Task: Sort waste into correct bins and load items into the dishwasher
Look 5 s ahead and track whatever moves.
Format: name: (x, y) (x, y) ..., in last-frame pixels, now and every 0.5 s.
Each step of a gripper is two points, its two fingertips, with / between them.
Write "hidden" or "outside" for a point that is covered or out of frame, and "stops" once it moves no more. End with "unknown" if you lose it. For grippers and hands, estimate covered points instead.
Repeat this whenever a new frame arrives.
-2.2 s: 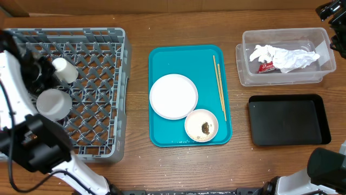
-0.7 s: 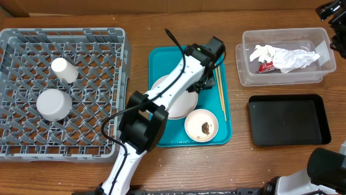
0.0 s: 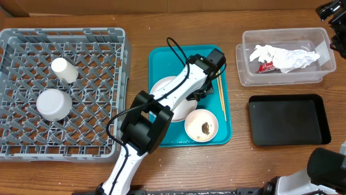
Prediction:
white plate: (174, 99) (172, 65) (124, 38) (89, 25) (83, 41) (82, 47) (85, 54) (88, 50) (88, 50) (88, 50) hidden
robot's left gripper: (195, 95)/(196, 95) (200, 63)/(200, 63) (143, 32)/(143, 32) (98, 20)/(98, 20) (83, 36)/(83, 36) (83, 39)/(83, 39) (82, 45)/(85, 42) (63, 50)/(72, 41) (70, 27)/(92, 20) (83, 34)/(113, 24) (159, 22)/(181, 17)

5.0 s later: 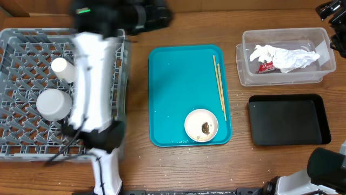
wooden chopstick: (218, 83) (218, 83) (218, 83) (218, 83) (213, 82) (197, 69) (152, 48) hidden hidden hidden hidden
robot's left gripper: (159, 22)/(181, 17) (212, 58)/(228, 58) (208, 70)/(217, 68) (209, 74)/(218, 73) (212, 74)/(212, 74) (201, 47)/(201, 47) (134, 36)/(134, 36) (122, 62)/(122, 62) (109, 65)/(110, 65) (106, 57)/(114, 59) (114, 55)/(124, 56)

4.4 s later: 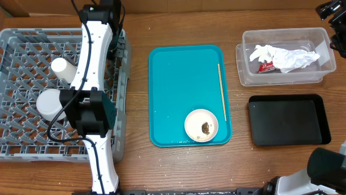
wooden chopstick: (222, 93) (222, 93) (222, 93) (222, 93) (222, 93) (221, 93) (218, 92) (222, 80) (171, 63) (132, 62) (112, 67)
robot's left gripper: (108, 58)/(111, 58) (111, 57)/(121, 59) (146, 30)/(159, 28) (207, 58)/(220, 56) (211, 78)/(220, 77) (213, 76)/(222, 75) (217, 76)/(217, 76) (223, 58)/(223, 58) (174, 42)/(174, 42) (122, 30)/(122, 30) (115, 48)/(115, 48)

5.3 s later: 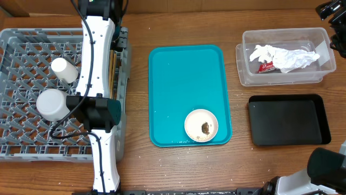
small pale pink bowl: (201, 126) (201, 126) (201, 126) (201, 126) (201, 126) (201, 126) (201, 126) (201, 126) (201, 125) (227, 112) (267, 100)
brown food scrap: (205, 128) (205, 128) (205, 128) (205, 128) (205, 128) (205, 128) hidden hidden hidden hidden (268, 106)
white rice: (201, 127) (201, 127) (201, 127) (201, 127) (201, 127) (201, 127) (201, 127) (200, 127) (201, 126) (226, 114) (267, 103)
robot's left gripper: (107, 48)/(116, 49) (111, 48)/(123, 48) (53, 25)/(87, 12) outside/(10, 30) outside stops
robot's right gripper: (316, 9)/(333, 36) (316, 9)/(333, 36) (316, 9)/(333, 36) (315, 4)/(329, 34) (204, 63)/(233, 69) (171, 123)/(190, 122) (182, 137)/(197, 135) (181, 138)/(191, 135) (188, 134)/(188, 134) (207, 115)/(207, 115) (274, 88)/(274, 88)

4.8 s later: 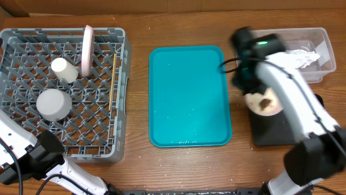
small pale pink bowl: (264, 99) (271, 102) (278, 105) (284, 103) (283, 104) (283, 104) (283, 102) (281, 100) (281, 99) stops
brown food scrap: (265, 103) (273, 109) (281, 114) (287, 113) (285, 115) (286, 118) (289, 121) (293, 123) stops
white rice: (263, 101) (272, 107) (282, 113) (288, 116) (288, 118) (287, 120) (285, 120) (282, 121) stops
robot's right gripper: (252, 92)/(252, 92) (276, 91)/(276, 91) (282, 96)/(282, 96) (288, 94)/(288, 94) (284, 98)/(284, 98) (285, 97)/(285, 97) (287, 93)/(286, 93) (287, 91)/(287, 91) (288, 88)/(288, 88) stops

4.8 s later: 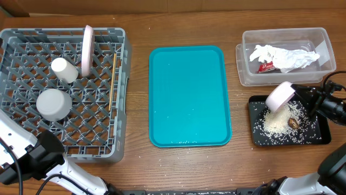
small pale pink bowl: (280, 97) (285, 97) (291, 97) (295, 95) (297, 92) (294, 92) (288, 79) (233, 88) (184, 99) (172, 102) (172, 102)
robot's right gripper: (289, 86)/(289, 86) (290, 85)/(290, 85) (300, 88)/(300, 88) (310, 83)/(310, 83) (310, 83)/(310, 83) (310, 83)/(310, 83) (301, 70)/(301, 70) (196, 76)/(196, 76) (163, 103)/(175, 101) (199, 54)/(229, 57) (324, 22)/outside

